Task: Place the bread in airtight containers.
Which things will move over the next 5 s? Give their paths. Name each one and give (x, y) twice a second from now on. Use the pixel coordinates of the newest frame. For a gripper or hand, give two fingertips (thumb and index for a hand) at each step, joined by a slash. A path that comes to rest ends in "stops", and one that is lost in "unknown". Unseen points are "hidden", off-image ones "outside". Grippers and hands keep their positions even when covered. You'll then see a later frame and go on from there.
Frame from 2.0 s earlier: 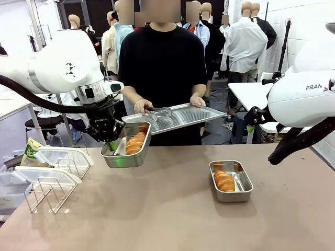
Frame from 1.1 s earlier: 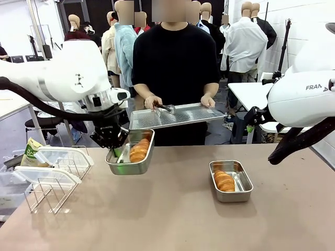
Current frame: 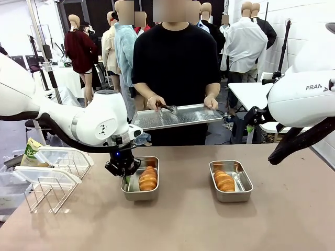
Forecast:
robot's left gripper: (127, 183)/(127, 183) (127, 184)/(127, 184) (131, 183)/(127, 184) (135, 182)/(120, 183) (138, 178)/(116, 180) (138, 179)/(116, 180) (138, 179)/(116, 180) (138, 179)/(116, 180) (138, 179)/(116, 180) (138, 179)/(116, 180) (135, 157)/(113, 158)

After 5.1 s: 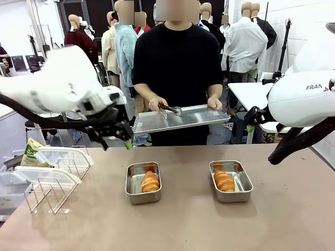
perforated metal tray: (181, 119) (195, 117) (228, 106) (252, 95) (263, 97) (266, 99) stops
metal tongs: (170, 109) (181, 108) (218, 105) (254, 101) hidden hidden hidden hidden hidden hidden hidden
hand on the left: (167, 106)/(160, 112) (173, 105)/(167, 112) (208, 103)/(205, 110) (247, 102)/(244, 108) (259, 106)/(257, 112) (259, 108)/(257, 115) (221, 122)/(217, 128) (157, 143)/(151, 147) (138, 145)/(135, 149) (140, 146)/(137, 150) (144, 145)/(141, 150)
hand on the right: (215, 108)/(221, 110) (222, 105)/(227, 106) (236, 97)/(241, 97) (248, 93)/(253, 92) (253, 98)/(258, 97) (254, 100)/(259, 99) (233, 113)/(237, 115) (202, 138)/(204, 144) (205, 142)/(207, 145) (203, 143)/(206, 146) (207, 144)/(209, 147)
robot's left gripper: (131, 151)/(109, 152) (107, 138)/(87, 138) (110, 139)/(91, 140) (110, 139)/(90, 140) (64, 142)/(58, 130) (35, 157)/(51, 138) (24, 157)/(45, 136) (24, 158)/(45, 137) (24, 158)/(45, 137) (24, 158)/(45, 137) (22, 164)/(44, 144)

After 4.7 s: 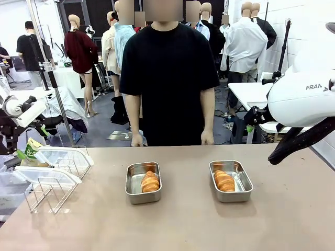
clear plastic lid: (47, 178) (47, 178) (47, 178) (47, 178) (47, 178) (47, 178) (48, 177) (49, 176) (49, 176) (49, 175) (38, 159)
hand on the right: (203, 144)/(206, 147) (209, 144)/(212, 147) (208, 144)/(210, 147) (207, 144)/(210, 147) (208, 144)/(210, 147) (208, 144)/(211, 147) (212, 144)/(222, 146) (215, 144)/(226, 145) stops
robot's left gripper: (24, 158)/(45, 137) (23, 175)/(44, 155) (35, 177)/(52, 156) (36, 182)/(54, 162) (37, 183)/(54, 163) (37, 184)/(53, 166) (41, 180)/(49, 171) (45, 174)/(46, 173) (45, 174)/(46, 173) (45, 173)/(47, 171) (36, 159)/(37, 157)

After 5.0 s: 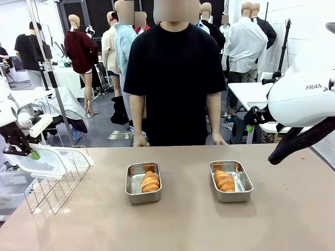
clear plastic lid: (38, 159) (29, 143) (33, 129) (57, 117) (97, 105) (139, 99) (145, 98) (149, 98) stops
hand on the right: (217, 144)/(227, 145) (217, 144)/(227, 145) (217, 144)/(226, 145) (216, 144)/(224, 146) (214, 144)/(221, 146) (214, 144)/(219, 147) (212, 144)/(217, 147) stops
robot's left gripper: (36, 159)/(37, 157) (22, 142)/(23, 140) (22, 127)/(23, 125) (54, 113)/(55, 112) (86, 99)/(87, 98) (133, 95)/(134, 94) (142, 93)/(143, 92) stops

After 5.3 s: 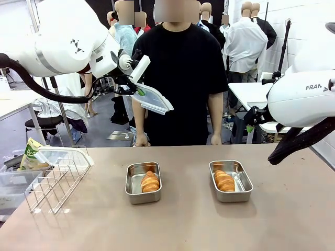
clear plastic lid: (149, 98) (149, 98) (149, 98) (149, 98) (149, 98) (149, 98) (149, 98) (149, 98) (150, 98) (154, 98) (169, 100)
hand on the left: (147, 144)/(144, 150) (145, 145)/(142, 150) (143, 145)/(140, 150) (137, 125)/(138, 133) (130, 101)/(136, 113) (126, 87)/(135, 100) (126, 87)/(135, 100) (126, 86)/(136, 100) (128, 87)/(137, 101) (132, 86)/(141, 100) (148, 88)/(154, 101)
hand on the right: (212, 144)/(216, 147) (210, 144)/(214, 147) (208, 144)/(212, 147) (192, 126)/(195, 133) (172, 105)/(175, 116) (161, 91)/(162, 105) (161, 91)/(163, 105) (161, 90)/(163, 104) (164, 91)/(166, 105) (167, 91)/(170, 104) (181, 93)/(185, 104)
robot's left gripper: (143, 94)/(144, 93) (143, 94)/(144, 93) (143, 94)/(144, 93) (143, 94)/(144, 93) (143, 94)/(144, 93) (143, 94)/(144, 93) (143, 94)/(143, 93) (143, 94)/(145, 92) (139, 99)/(148, 86) (135, 100)/(149, 79) (135, 98)/(149, 78)

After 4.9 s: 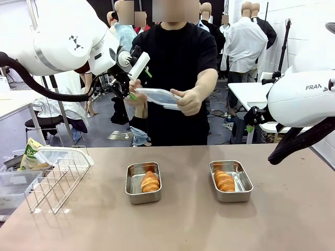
clear plastic lid: (161, 98) (203, 110) (204, 122) (214, 143) (224, 164) (230, 176) stops
hand on the left: (139, 83)/(146, 98) (183, 108)/(185, 113) (184, 115)/(181, 127) (195, 136)/(191, 145) (207, 156)/(202, 164) (215, 161)/(211, 170) (217, 141)/(220, 156) (192, 138)/(194, 150) (161, 140)/(159, 146) (129, 141)/(125, 143) (135, 145)/(131, 149)
hand on the right: (171, 90)/(176, 102) (222, 102)/(219, 114) (221, 116)/(227, 127) (229, 136)/(237, 145) (237, 157)/(247, 164) (239, 170)/(249, 178) (230, 172)/(238, 187) (223, 164)/(229, 176) (215, 153)/(220, 161) (208, 142)/(211, 145) (201, 138)/(203, 142)
robot's left gripper: (135, 98)/(149, 78) (136, 99)/(150, 79) (136, 99)/(150, 79) (136, 99)/(150, 79) (135, 99)/(149, 78) (106, 100)/(123, 81) (66, 115)/(87, 101) (43, 140)/(67, 130) (47, 146)/(66, 134) (42, 152)/(58, 140) (43, 152)/(59, 139)

